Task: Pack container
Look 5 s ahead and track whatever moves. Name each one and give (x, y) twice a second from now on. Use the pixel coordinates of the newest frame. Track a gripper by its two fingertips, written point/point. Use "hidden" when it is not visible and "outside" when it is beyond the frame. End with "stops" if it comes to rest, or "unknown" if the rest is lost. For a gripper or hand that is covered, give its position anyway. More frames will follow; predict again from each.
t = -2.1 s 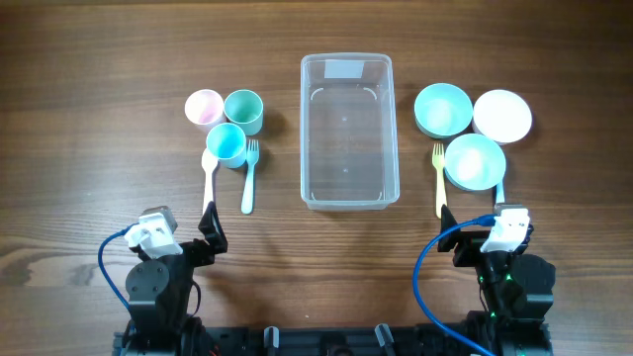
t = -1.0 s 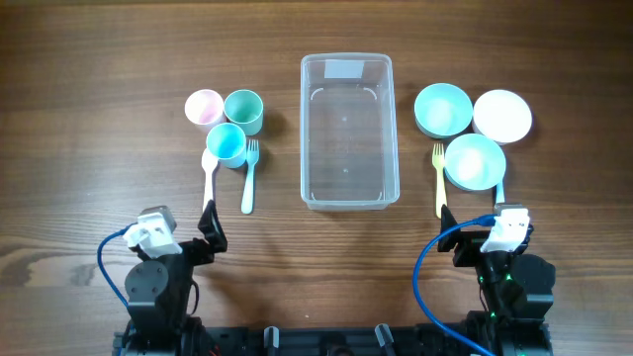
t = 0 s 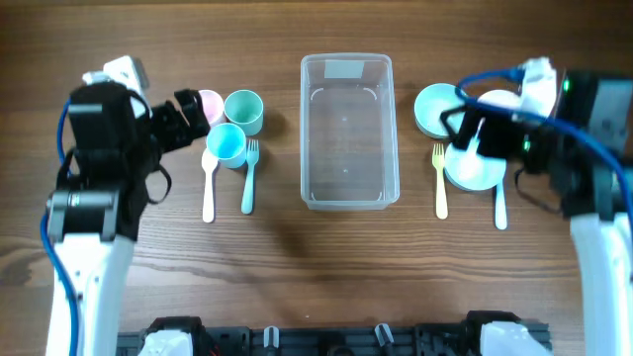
blue bowl: (475, 162) (475, 162) (475, 162) (472, 160) (479, 148) (441, 125) (369, 99) (341, 79) (342, 86) (342, 100) (342, 100)
robot's left gripper: (143, 112)/(195, 95) (139, 129)/(188, 110) stops
robot's right gripper: (445, 116)/(494, 122) (493, 131)/(542, 147) (486, 168)/(515, 179) (495, 172)/(499, 174) (505, 175)/(506, 175) (461, 127)/(461, 127) (374, 86)/(374, 86) (367, 79)/(368, 79) (368, 87)/(368, 87) (361, 71)/(373, 72) (522, 72)/(539, 81)

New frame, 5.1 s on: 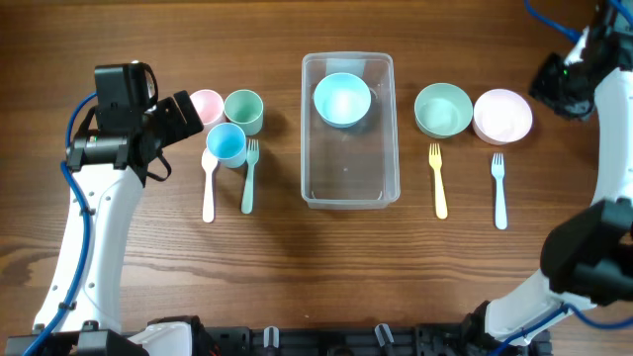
pink bowl: (502, 117) (500, 118) (497, 119) (386, 93) (342, 82) (342, 86) (344, 92) stops
green bowl: (443, 111) (440, 111) (436, 111) (436, 111) (436, 111) (436, 111) (436, 111) (437, 111) (432, 110) (401, 103) (371, 97)
robot's right gripper: (532, 92)/(548, 102) (514, 134)/(526, 141) (520, 135)/(520, 135) (441, 59)/(441, 59) (365, 83)/(365, 83) (373, 83)/(373, 83) (356, 73)/(379, 73) (476, 94)/(498, 102) (464, 126)/(464, 126) (425, 48)/(425, 48) (371, 83)/(371, 83)

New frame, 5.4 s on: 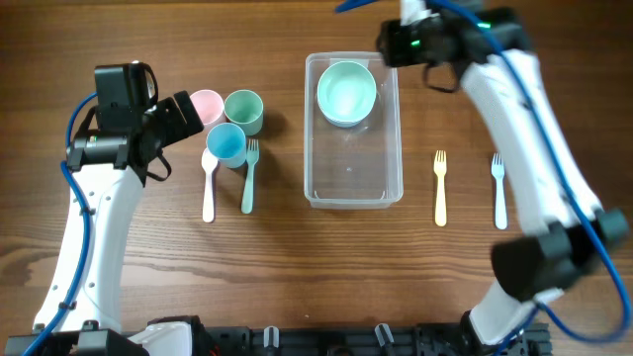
yellow fork: (440, 188) (440, 188) (440, 188) (440, 188) (441, 189) (445, 196) (391, 159) (360, 162) (356, 174) stops
robot's right gripper: (385, 40)/(406, 37) (368, 82)/(383, 81) (378, 87)/(379, 86) (406, 60)/(431, 59) (436, 176)/(457, 181) (440, 189)/(443, 190) (392, 125)/(395, 122) (354, 180)/(355, 176) (367, 121)/(386, 105) (485, 177)/(519, 183) (493, 191)/(506, 195)

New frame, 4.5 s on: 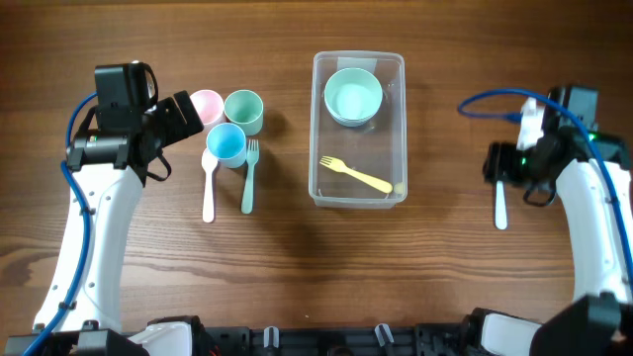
light blue fork: (500, 191) (500, 191) (483, 188) (372, 147) (357, 168) stops
blue cup: (226, 144) (226, 144) (226, 144) (226, 144) (226, 144) (226, 144) (226, 144) (226, 144) (226, 144) (235, 149) (301, 128)
robot's left gripper: (139, 130)/(188, 111) (139, 130)/(188, 111) (139, 130)/(188, 111) (139, 130)/(188, 111) (139, 130)/(188, 111) (139, 130)/(188, 111) (177, 147)/(218, 123) (174, 146)/(217, 129) (195, 151)/(219, 145) (219, 151)/(219, 151) (258, 98)/(258, 98)
robot's right gripper: (487, 161)/(523, 166) (492, 191)/(507, 195) (498, 184)/(500, 185) (361, 148)/(363, 145) (351, 167)/(355, 156) (469, 92)/(521, 106) (480, 90)/(529, 111) stops

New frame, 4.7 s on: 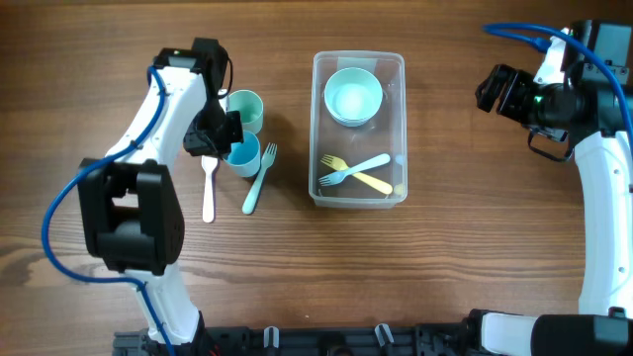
blue cup: (242, 153) (353, 107) (354, 136) (365, 136) stops
pink cup: hidden (206, 112) (206, 112) (206, 112) (206, 112) (206, 114) (206, 117) (273, 124) (341, 131) (368, 133) (368, 133)
robot's left gripper: (227, 158)/(227, 158) (336, 102)/(336, 102) (341, 127)/(342, 128) (330, 109)/(360, 121) (165, 96)/(201, 84) (170, 126)/(195, 117) (194, 127)/(194, 127) (249, 84)/(249, 84) (357, 128)/(358, 129) (343, 119)/(361, 129) (205, 83)/(238, 77)

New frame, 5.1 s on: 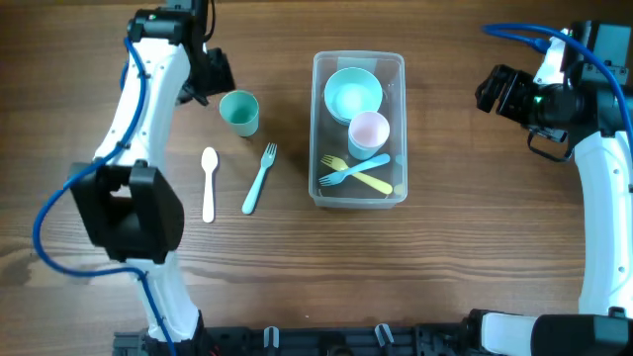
green cup: (239, 113) (241, 104) (305, 115) (369, 129) stops
pale pink spoon: (209, 184) (209, 184) (209, 184) (209, 184) (209, 184) (209, 184) (211, 183) (216, 182) hidden hidden (356, 189)
robot's left gripper: (195, 93)/(226, 85) (224, 116)/(226, 115) (312, 88)/(312, 88) (357, 123)/(358, 123) (251, 106)/(290, 111) (231, 178)/(255, 176) (205, 188)/(232, 182) (215, 179)/(217, 178) (336, 132)/(336, 132) (361, 167)/(362, 177) (239, 141)/(269, 152)

